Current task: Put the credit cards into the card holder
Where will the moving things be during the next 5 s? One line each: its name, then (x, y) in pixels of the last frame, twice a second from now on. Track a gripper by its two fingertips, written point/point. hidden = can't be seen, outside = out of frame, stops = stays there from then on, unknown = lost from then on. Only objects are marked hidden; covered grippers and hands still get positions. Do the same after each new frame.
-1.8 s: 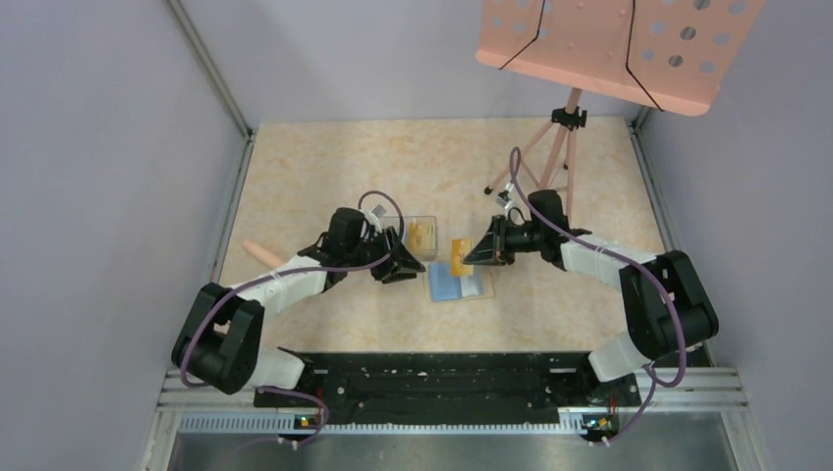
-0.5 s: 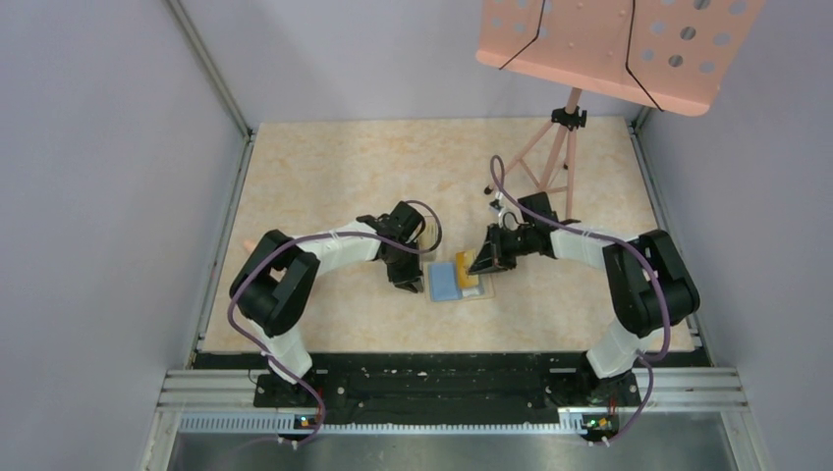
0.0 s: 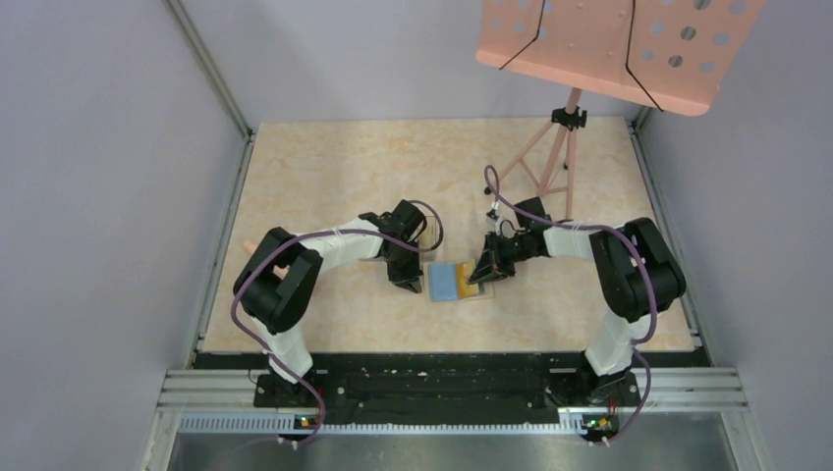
blue and beige card holder: (461, 281) (459, 281) (458, 281) (460, 279) (460, 278) (461, 278) (463, 277) (468, 277) (475, 277) (478, 276) (472, 280)
robot's left gripper: (418, 290)/(420, 290) (419, 290)/(420, 290) (420, 290)/(421, 290) (422, 290)/(422, 290) (422, 290)/(422, 290) (423, 290)/(423, 290) (423, 290)/(423, 290) (426, 290)/(426, 290) (431, 290)/(431, 290) (442, 283)/(442, 283) (450, 283)/(450, 283)
robot's right gripper: (470, 281)/(470, 281) (465, 283)/(465, 283) (462, 283)/(462, 283) (463, 277)/(463, 277) (461, 277)/(462, 277) (459, 280)/(459, 280) (451, 278)/(462, 280) (452, 278)/(472, 278) (460, 277)/(485, 274) (461, 275)/(489, 271) (459, 283)/(471, 282)

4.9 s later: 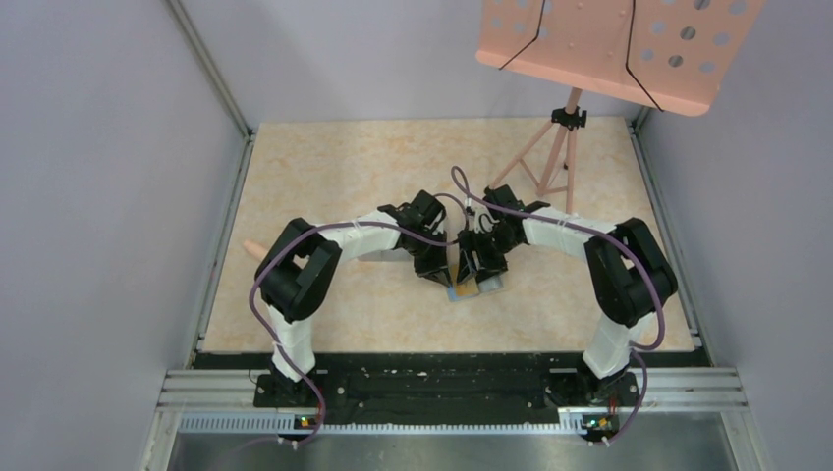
gold credit card: (466, 280) (457, 281) (457, 281) (457, 281) (454, 281) (449, 282) (445, 282) (442, 283) stops
blue and beige card holder: (472, 280) (467, 281) (467, 281) (468, 281) (464, 281) (459, 282) (454, 282) stops
robot's left gripper: (449, 283)/(449, 283) (444, 284)/(446, 283) (432, 279)/(442, 277) (431, 262)/(440, 259) (433, 274)/(440, 271) (432, 275)/(440, 273) (426, 277)/(435, 275) (418, 284)/(429, 283) stops
robot's right gripper: (459, 282)/(475, 281) (455, 286)/(460, 286) (468, 286)/(470, 286) (461, 284)/(474, 285) (460, 284)/(464, 284) (453, 282)/(456, 283) (446, 282)/(451, 283) (445, 281)/(451, 283) (443, 286)/(449, 288) (438, 288)/(443, 289) (440, 286)/(450, 286)

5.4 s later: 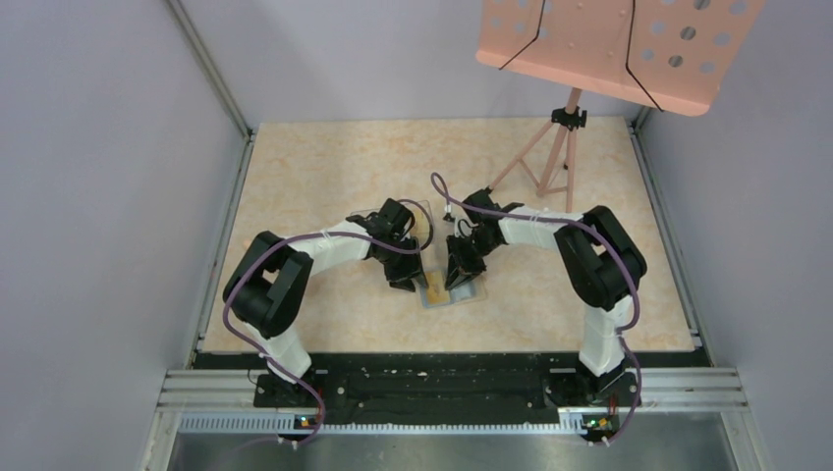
gold credit card: (436, 288) (437, 289) (436, 290) (437, 289) (440, 284) (442, 280) (452, 278) (459, 277) stops
robot's left gripper: (415, 289)/(427, 285) (421, 285)/(431, 281) (423, 290)/(433, 287) (426, 287)/(433, 285) (435, 279)/(436, 279) (436, 269)/(440, 268) (462, 277)/(471, 274) (440, 251)/(449, 247) (392, 215)/(400, 208) (400, 231)/(409, 226) (408, 233)/(415, 230)
robot's right gripper: (446, 288)/(447, 288) (447, 289)/(447, 289) (447, 289)/(447, 289) (446, 289)/(446, 289) (441, 288)/(448, 288) (453, 268)/(465, 270) (468, 252)/(481, 254) (459, 240)/(472, 243) (425, 219)/(438, 222) (425, 232)/(431, 234) (424, 236)/(430, 238)

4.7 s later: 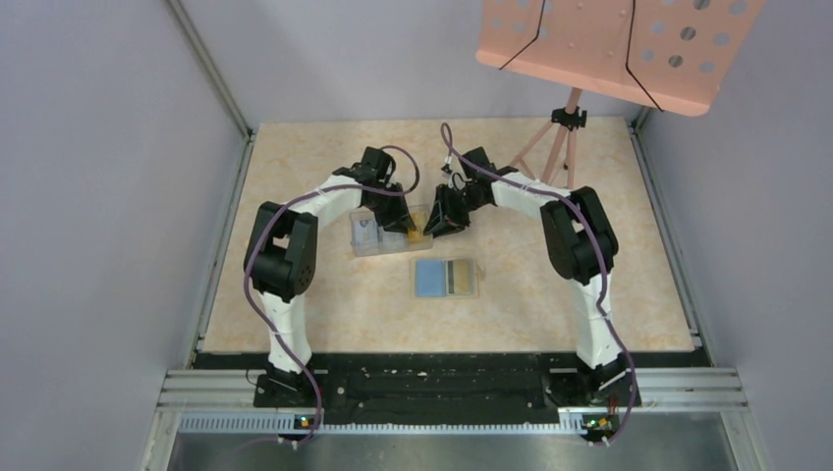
robot's left gripper: (409, 231)/(415, 228) (409, 232)/(410, 232) (410, 229)/(415, 228) (409, 232)/(411, 232) (409, 230)/(410, 230) (409, 235)/(410, 235) (410, 232)/(412, 232) (411, 233)/(414, 233) (416, 230)/(420, 229) (418, 235)/(418, 235) (430, 226)/(432, 226)

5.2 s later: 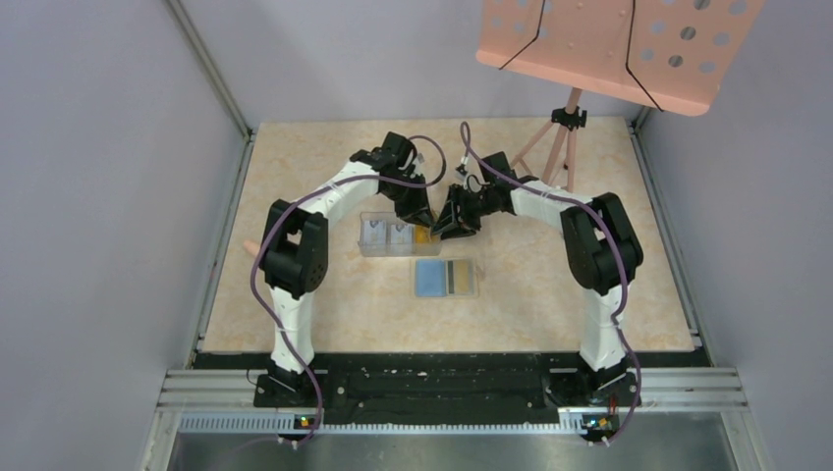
robot's left gripper: (432, 226)/(435, 225) (432, 227)/(432, 227) (426, 230)/(431, 228) (412, 230)/(419, 229) (415, 239)/(421, 239) (417, 239)/(422, 239) (404, 226)/(412, 224) (406, 231)/(413, 228) (409, 239)/(416, 237) (418, 237)/(419, 236) (419, 236)/(420, 235)
robot's right gripper: (431, 233)/(439, 237) (431, 233)/(439, 237) (431, 228)/(439, 232) (432, 230)/(440, 234) (433, 232)/(441, 236) (435, 234)/(444, 238) (428, 214)/(428, 214) (432, 238)/(432, 238) stops

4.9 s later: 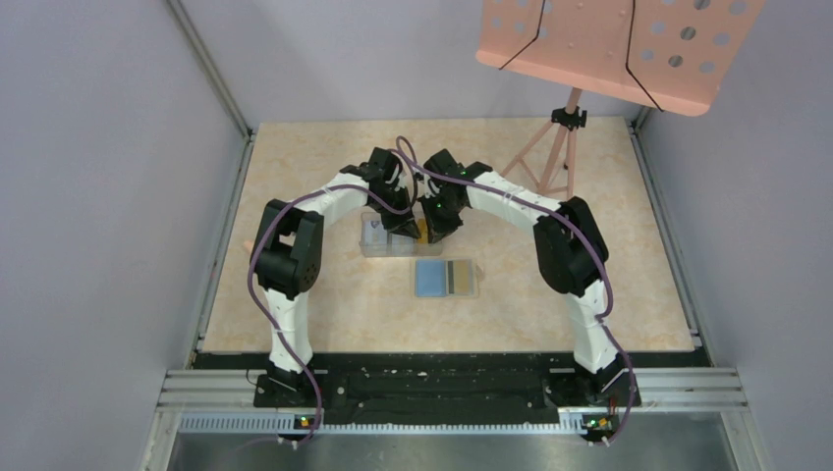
robot's left gripper: (419, 236)/(420, 235) (423, 232)/(426, 231) (423, 233)/(427, 232) (415, 233)/(423, 232) (408, 230)/(415, 228) (417, 240)/(418, 240) (426, 237)/(426, 237) (417, 233)/(424, 232) (422, 236)/(429, 235) (432, 235)/(433, 235) (433, 233)/(437, 232)
robot's right gripper: (430, 243)/(430, 243) (438, 229)/(438, 229) (446, 231)/(446, 231) (442, 232)/(442, 231) (435, 233)/(435, 233) (438, 241)/(438, 241) (442, 234)/(442, 234) (455, 228)/(455, 227) (442, 227)/(451, 228) (444, 237)/(448, 238) (444, 237)/(448, 238)

